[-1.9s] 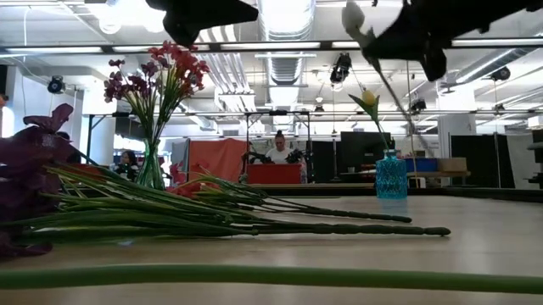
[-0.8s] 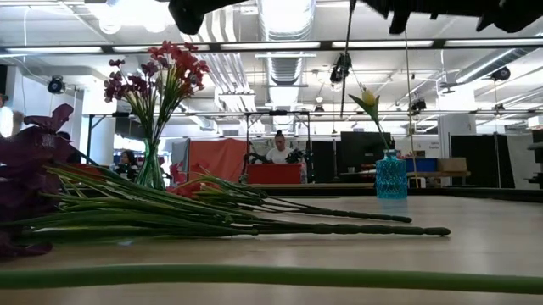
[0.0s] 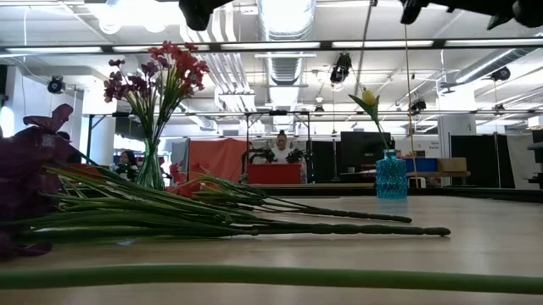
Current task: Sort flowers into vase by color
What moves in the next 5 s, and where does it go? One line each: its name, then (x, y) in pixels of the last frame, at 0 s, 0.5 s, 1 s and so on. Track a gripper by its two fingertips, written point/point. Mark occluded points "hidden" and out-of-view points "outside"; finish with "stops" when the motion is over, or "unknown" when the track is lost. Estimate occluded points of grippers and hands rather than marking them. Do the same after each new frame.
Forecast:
white tulip: (368, 17) (412, 13) (389, 47) (385, 65) (382, 80) (380, 87) (380, 94) (379, 116) (378, 121) stops
robot's left gripper: outside outside outside outside outside outside outside outside outside outside (196, 46)/(195, 25)
robot's right gripper: outside outside (383, 31)/(383, 31) (378, 54)/(378, 54) (376, 57)/(377, 57) (375, 63)/(375, 63) (375, 71)/(377, 72) (377, 83)/(392, 84) (389, 90)/(412, 93) (408, 98)/(432, 103) (412, 80)/(430, 102)

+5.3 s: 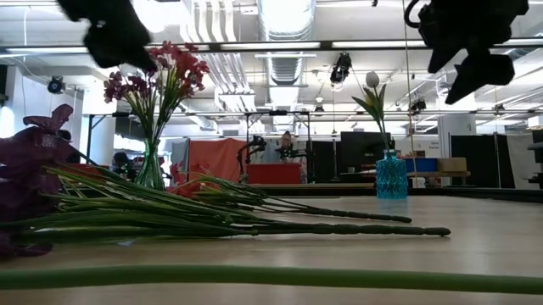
red flower bunch: (259, 197) (259, 197) (259, 197) (259, 197) (276, 134) (293, 71) (306, 21) (298, 21) (286, 25) (251, 33) (209, 13)
robot's left gripper: (150, 67)/(144, 45) (68, 66)/(46, 38) (102, 37)/(80, 18) (121, 9)/outside outside outside outside outside outside outside outside
robot's right gripper: (432, 74)/(449, 102) (390, 100)/(407, 133) (278, 134)/(300, 153) (238, 201)/(260, 197) (262, 186)/(263, 186) (275, 65)/(275, 66) outside outside outside outside/(262, 10) outside/(268, 25)

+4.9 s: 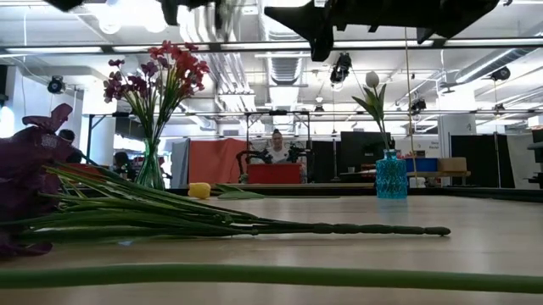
red flower bunch: (219, 13) (169, 15) (146, 29) (158, 56) (160, 68) (158, 78) (157, 97) stops
robot's left gripper: outside outside (155, 14)/(156, 14) (168, 34)/(168, 34) (173, 43)/(173, 42) (169, 49)/(170, 49) (161, 58)/(173, 55) (144, 67)/(163, 65) (125, 74)/(145, 71) (104, 82)/(123, 80) (122, 78)/(133, 67)
robot's right gripper: outside/(265, 14) (265, 18)/(270, 40) (271, 57)/(278, 71) (272, 63)/(278, 76) (272, 66)/(278, 79) (271, 65)/(278, 79) (272, 65)/(278, 79) (272, 68)/(279, 82) (272, 68)/(279, 82) (275, 85)/(283, 97) (274, 84)/(281, 95)

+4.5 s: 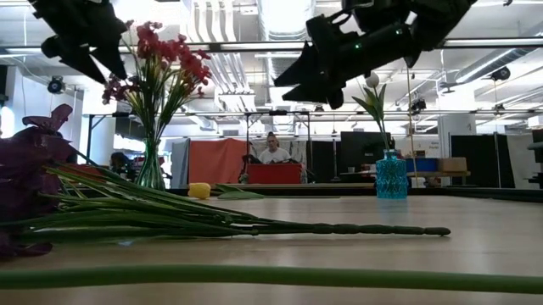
large yellow tulip: (246, 193) (246, 193) (246, 193) (246, 193) (246, 193) (246, 193) (246, 193) (246, 193) (246, 193) (246, 193) (250, 173)
robot's left gripper: (104, 82)/(123, 80) (122, 78)/(133, 67) (140, 78)/(157, 77) (139, 77)/(151, 77) (144, 82)/(145, 82) (142, 87)/(144, 87) (137, 81)/(146, 80) (118, 83)/(130, 75) (126, 74)/(129, 58) (127, 75)/(125, 59) (139, 73)/(138, 60)
robot's right gripper: (275, 85)/(283, 97) (274, 84)/(281, 95) (273, 84)/(280, 95) (273, 84)/(280, 95) (273, 84)/(280, 96) (273, 85)/(281, 96) (274, 84)/(281, 96) (280, 108)/(288, 114) (261, 151)/(269, 150) (262, 192)/(267, 191) (264, 197)/(266, 197)

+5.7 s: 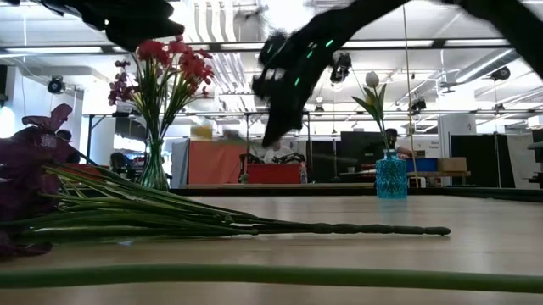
large yellow tulip: (255, 144) (270, 97) (285, 50) (294, 13) (285, 14) (287, 16) (300, 20) (352, 33) (388, 55) (391, 73) (386, 85)
robot's left gripper: (182, 30)/(174, 15) (218, 23)/(212, 8) (299, 30)/(295, 8) (320, 38)/(321, 33) (301, 54)/(301, 54) (299, 65)/(299, 65) (285, 57)/(286, 49) (235, 45)/(230, 28) (207, 49)/(202, 33) (206, 56)/(204, 43) (206, 56)/(204, 44)
robot's right gripper: (267, 142)/(267, 142) (287, 25)/(287, 25) outside outside outside/(287, 15) (264, 3)/(267, 18) (273, 19)/(273, 20) (343, 55)/(343, 55) (386, 64)/(386, 64) (384, 75)/(384, 75) (379, 87)/(379, 87)

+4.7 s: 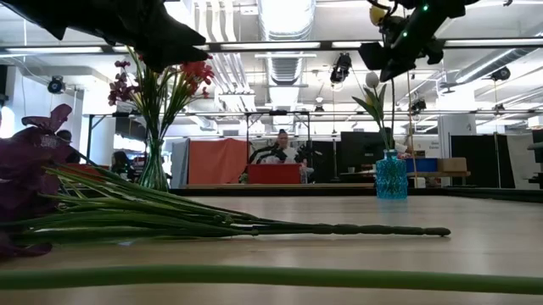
large yellow tulip: (389, 78) (384, 89) (382, 117) (374, 114) (369, 112) stops
purple flower bunch: (144, 203) (144, 203) (144, 203) (144, 203) (144, 203) (144, 203) (144, 203) (142, 203) (211, 185) (275, 85) (286, 8)
robot's left gripper: (206, 56)/(204, 43) (205, 57)/(204, 45) (202, 61)/(201, 48) (190, 64)/(187, 45) (159, 27)/outside outside outside outside outside (149, 0)/outside (222, 26)/(218, 13)
robot's right gripper: (382, 80)/(382, 80) (378, 88)/(379, 88) (380, 81)/(396, 79) (403, 62)/(428, 66) (431, 68)/(457, 81) (433, 5)/(432, 54) (273, 131)/(280, 141) (231, 219)/(240, 212) (289, 199)/(289, 199) (316, 65)/(316, 66) (285, 15)/(285, 15)

